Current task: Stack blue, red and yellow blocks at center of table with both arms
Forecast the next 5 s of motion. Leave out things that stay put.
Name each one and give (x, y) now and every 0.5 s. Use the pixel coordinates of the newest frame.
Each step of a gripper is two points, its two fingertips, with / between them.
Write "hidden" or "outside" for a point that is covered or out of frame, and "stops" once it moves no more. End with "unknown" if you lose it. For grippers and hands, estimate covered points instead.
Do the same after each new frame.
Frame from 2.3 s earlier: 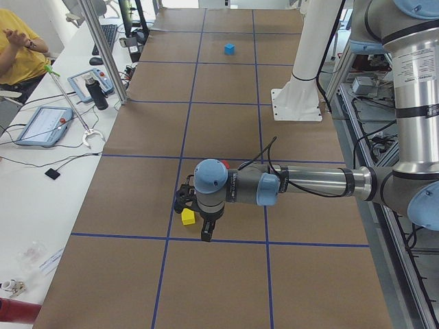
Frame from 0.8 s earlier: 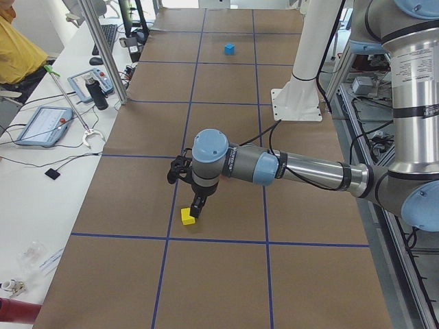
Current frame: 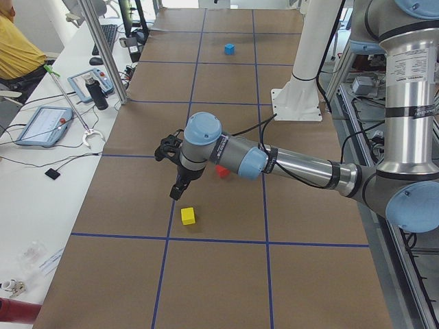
blue block: (229, 49) (229, 49) (229, 49) (229, 49) (229, 49) (229, 49) (227, 51) (221, 57) (210, 75) (204, 87) (201, 94)
robot's right gripper: (215, 6)/(217, 3) (217, 19)/(221, 15) (221, 39)/(227, 33) (223, 47)/(230, 41) (226, 52)/(233, 45) (227, 53)/(232, 48) (226, 53)/(230, 49) (218, 64)/(219, 59) (207, 81)/(208, 75) (200, 94)/(201, 89) (199, 99)/(201, 93)

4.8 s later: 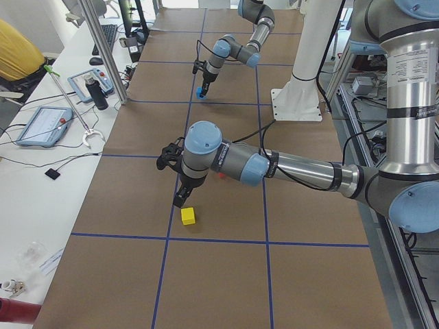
red block: (223, 169) (223, 169) (223, 169) (223, 169) (223, 169) (223, 169) (223, 169) (223, 169) (223, 169) (223, 169) (222, 158)
robot's left gripper: (180, 204)/(193, 183) (180, 205)/(193, 184) (180, 205)/(193, 185) (178, 201)/(192, 181) (174, 187)/(190, 169) (182, 170)/(197, 154) (196, 166)/(211, 153) (209, 166)/(224, 156) (215, 169)/(229, 161) (215, 173)/(229, 165) (219, 166)/(227, 161)
robot's right gripper: (200, 97)/(201, 92) (199, 101)/(200, 95) (202, 104)/(204, 95) (196, 95)/(199, 86) (183, 60)/(185, 52) (184, 28)/(183, 20) (197, 9)/(194, 3) (213, 2)/outside stops

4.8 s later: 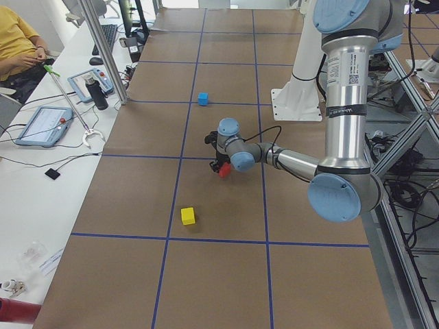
red block: (224, 169) (219, 143) (214, 117) (209, 98) (204, 84) (203, 86) (203, 89) stops
robot's left gripper: (217, 171)/(227, 166) (220, 157)/(228, 151) (211, 126)/(217, 119) (205, 98)/(208, 91) (201, 90)/(203, 85) (199, 95)/(202, 89) stops

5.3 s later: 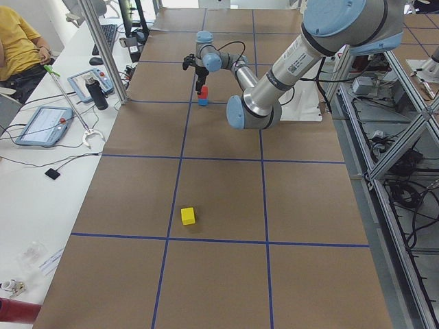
yellow block: (188, 216) (188, 216) (188, 216) (188, 216) (188, 216) (188, 216) (188, 216) (188, 216) (189, 216) (188, 210) (185, 182)
robot's left gripper: (199, 95)/(203, 86) (194, 96)/(201, 85) (175, 136)/(189, 127) (169, 180)/(189, 173) (170, 206)/(191, 200) (174, 214)/(196, 210) (174, 219)/(195, 215) (175, 217)/(195, 212) (179, 218)/(199, 214) (183, 214)/(194, 212) (177, 186)/(187, 180)

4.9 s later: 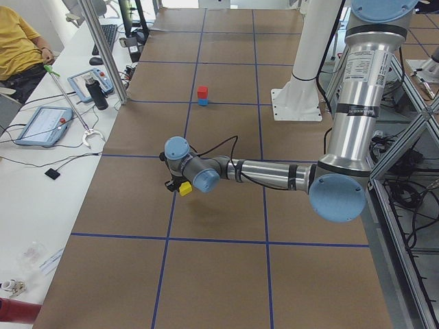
yellow block: (185, 188) (191, 151) (197, 114) (204, 86) (208, 83) (206, 84) (203, 85) stops
robot's left gripper: (179, 191)/(189, 186) (174, 153)/(180, 145) (186, 114)/(190, 107) (204, 89)/(206, 83) (208, 87)/(210, 82) (205, 90)/(207, 84) (203, 90)/(205, 84) stops

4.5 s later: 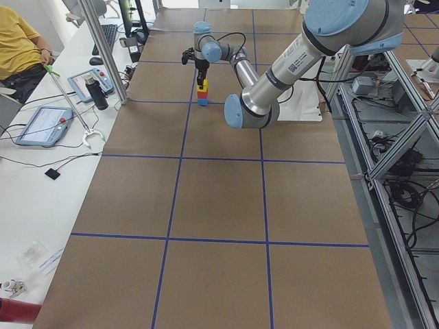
robot's left gripper: (201, 90)/(203, 84) (200, 90)/(204, 81) (197, 86)/(202, 76) (185, 99)/(194, 88) (167, 150)/(182, 137) (183, 222)/(195, 201) (201, 245)/(208, 220) (201, 245)/(208, 220) (201, 244)/(208, 220) (201, 244)/(208, 219) (205, 247)/(212, 222)

